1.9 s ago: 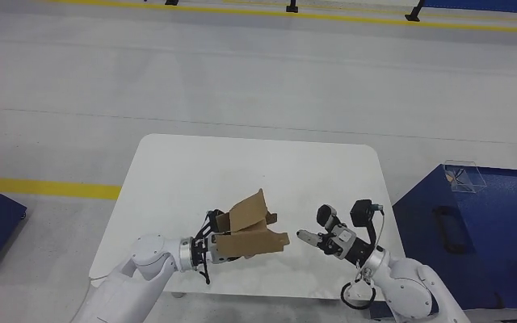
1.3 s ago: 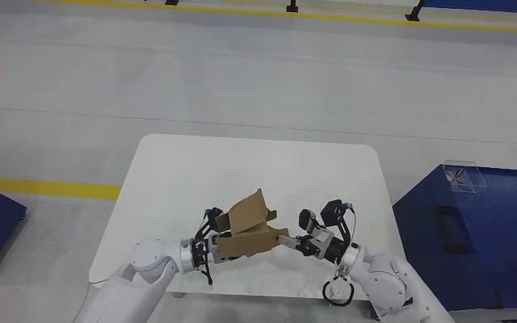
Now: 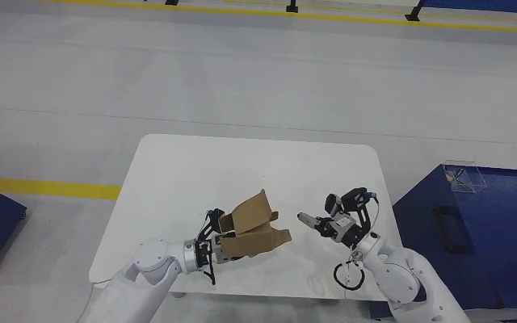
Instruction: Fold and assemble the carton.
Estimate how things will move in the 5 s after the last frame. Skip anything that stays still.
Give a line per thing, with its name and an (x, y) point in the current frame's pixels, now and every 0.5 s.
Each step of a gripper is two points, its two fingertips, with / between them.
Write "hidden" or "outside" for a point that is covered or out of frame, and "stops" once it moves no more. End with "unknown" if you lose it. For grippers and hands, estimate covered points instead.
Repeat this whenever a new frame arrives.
robot's left gripper: (262, 239)/(262, 239) (265, 240)/(265, 240) (262, 240)/(262, 239) (261, 241)/(261, 241) (260, 241)/(260, 241) (260, 240)/(260, 240) (262, 246)/(262, 245) (263, 249)/(263, 249) stops
robot's right gripper: (298, 216)/(327, 198) (280, 213)/(318, 194) (265, 224)/(306, 198) (255, 227)/(296, 199) (279, 216)/(318, 198) (271, 244)/(299, 226) (276, 237)/(299, 218) (275, 235)/(299, 214) (272, 237)/(297, 215) stops

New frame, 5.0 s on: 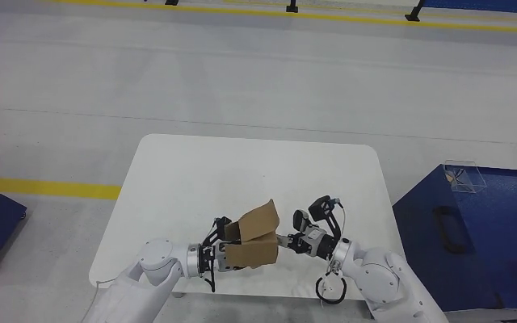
brown cardboard carton: (254, 241) (253, 240) (252, 241) (254, 240) (260, 234) (264, 231) (264, 230) (264, 229) (245, 247) (254, 246) (258, 245)
robot's left gripper: (266, 251)/(266, 251) (265, 250)/(265, 250) (267, 252)/(267, 252) (267, 251)/(267, 251) (278, 241)/(278, 241) (278, 241)/(278, 241) (303, 253)/(302, 252) (281, 244)/(281, 243) (257, 263)/(257, 263) (276, 258)/(263, 246) (309, 260)/(276, 212)
robot's right gripper: (269, 238)/(294, 216) (281, 233)/(305, 215) (269, 241)/(293, 222) (317, 215)/(338, 203) (371, 208)/(393, 199) stops

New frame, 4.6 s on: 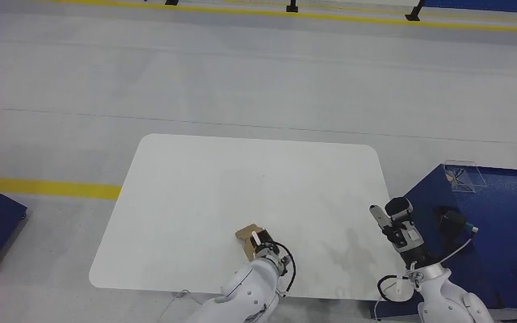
brown cardboard carton: (258, 245) (259, 245) (260, 245) (260, 245) (260, 245) (260, 245) (261, 244) (261, 245) (261, 245) (255, 240) (250, 236)
robot's left gripper: (287, 261)/(266, 240) (301, 258)/(271, 209) (287, 262)/(259, 212) (252, 263)/(244, 215) (236, 294)/(251, 246) (240, 293)/(258, 247) (243, 289)/(260, 244) (254, 265)/(258, 218) stops
robot's right gripper: (371, 208)/(393, 199) (371, 208)/(393, 199) (371, 208)/(393, 199) (335, 202)/(365, 202) (290, 226)/(324, 217) (273, 236)/(307, 222) (270, 236)/(304, 221) (296, 246)/(325, 227) (285, 259)/(314, 239) (272, 244)/(303, 226) (270, 224)/(302, 210)

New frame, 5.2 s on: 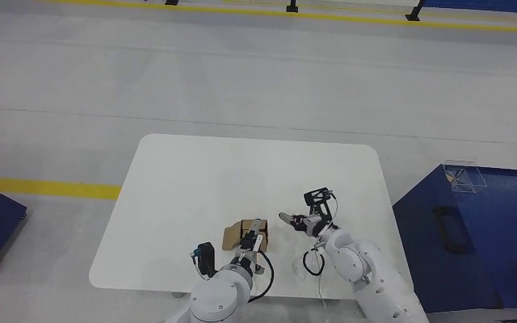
robot's left gripper: (255, 265)/(257, 218) (255, 265)/(257, 218) (253, 248)/(233, 216) (243, 250)/(218, 228) (236, 250)/(212, 230) (233, 246)/(208, 228) (231, 242)/(205, 226) (231, 239)/(205, 223) (230, 234)/(204, 219) (228, 228)/(197, 217) (229, 224)/(196, 218)
robot's right gripper: (279, 215)/(312, 204) (306, 198)/(344, 194) (317, 188)/(356, 190) (301, 188)/(338, 186) (274, 209)/(308, 198) (263, 228)/(296, 209) (260, 230)/(294, 209) (261, 230)/(295, 210) (261, 231)/(295, 210) (261, 234)/(295, 212) (265, 231)/(299, 210)

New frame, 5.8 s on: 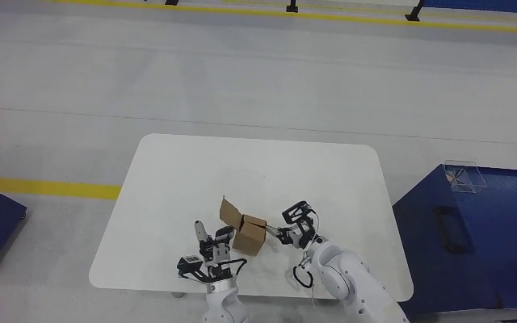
robot's left gripper: (225, 225)/(196, 223) (228, 226)/(202, 224) (217, 226)/(192, 223) (210, 225)/(198, 213) (213, 241)/(210, 215) (218, 240)/(215, 214) (217, 234)/(213, 209) (213, 231)/(206, 206) (212, 227)/(203, 205) (209, 220)/(196, 203) (219, 219)/(205, 208)
robot's right gripper: (265, 228)/(300, 207) (263, 228)/(298, 206) (258, 229)/(292, 206) (256, 232)/(290, 208) (254, 234)/(289, 209) (254, 235)/(288, 210) (255, 237)/(289, 211) (256, 236)/(290, 211) (250, 223)/(286, 199) (242, 227)/(277, 203) (245, 222)/(280, 200)

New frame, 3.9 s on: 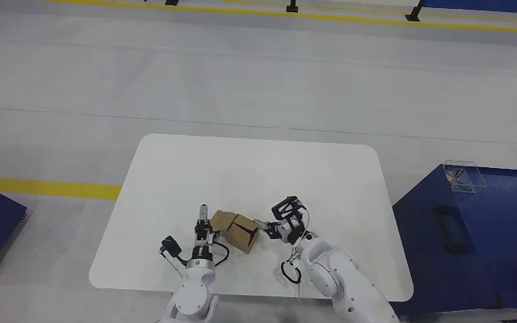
brown cardboard carton: (238, 231) (241, 231) (245, 230) (248, 230) (250, 230) (252, 231) (253, 231) (253, 231) (254, 231) (258, 230) (260, 230)
robot's left gripper: (212, 228)/(203, 205) (210, 222)/(198, 203) (216, 218)/(202, 207) (230, 222)/(220, 212) (226, 224)/(218, 217) (227, 222)/(221, 206) (221, 244)/(245, 219) (230, 243)/(255, 219) (229, 236)/(247, 217) (239, 233)/(249, 223) (241, 235)/(254, 224)
robot's right gripper: (253, 222)/(289, 200) (243, 227)/(277, 203) (244, 225)/(278, 202) (272, 211)/(310, 194) (266, 227)/(301, 208) (268, 215)/(305, 199) (272, 218)/(309, 201) stops

